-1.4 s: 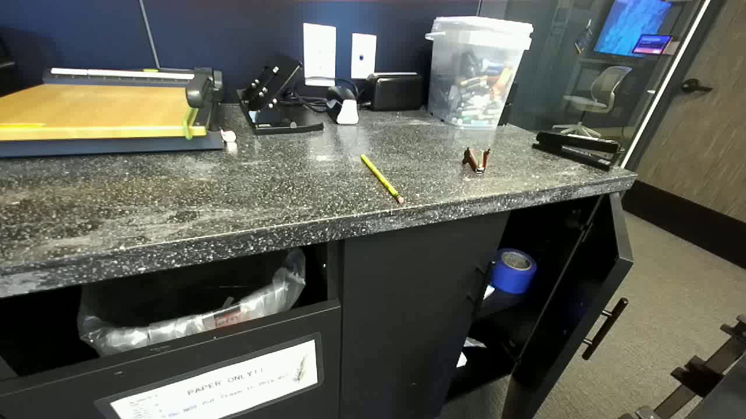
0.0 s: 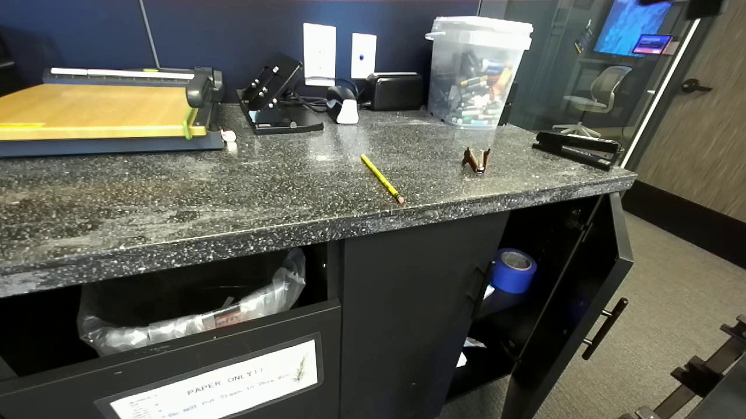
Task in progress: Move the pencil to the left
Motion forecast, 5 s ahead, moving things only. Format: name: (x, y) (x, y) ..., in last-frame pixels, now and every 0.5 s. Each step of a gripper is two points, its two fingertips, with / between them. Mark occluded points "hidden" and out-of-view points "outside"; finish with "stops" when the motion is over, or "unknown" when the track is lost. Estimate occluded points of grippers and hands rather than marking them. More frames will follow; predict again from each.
yellow pencil: (382, 179) (382, 179) (382, 179) (382, 179) (382, 179) (360, 173) (337, 167) (318, 165) (306, 171) (295, 178) (290, 178)
gripper: (699, 16)/(655, 3) (500, 96)/(439, 91) (418, 152)/(363, 151) (397, 177)/(355, 177) (380, 171)/(366, 171) (375, 160)/(371, 160) (338, 125)/(332, 125) (315, 159)/(309, 159) (301, 160)/(295, 159) (299, 174)/(293, 173) (302, 168)/(297, 166)

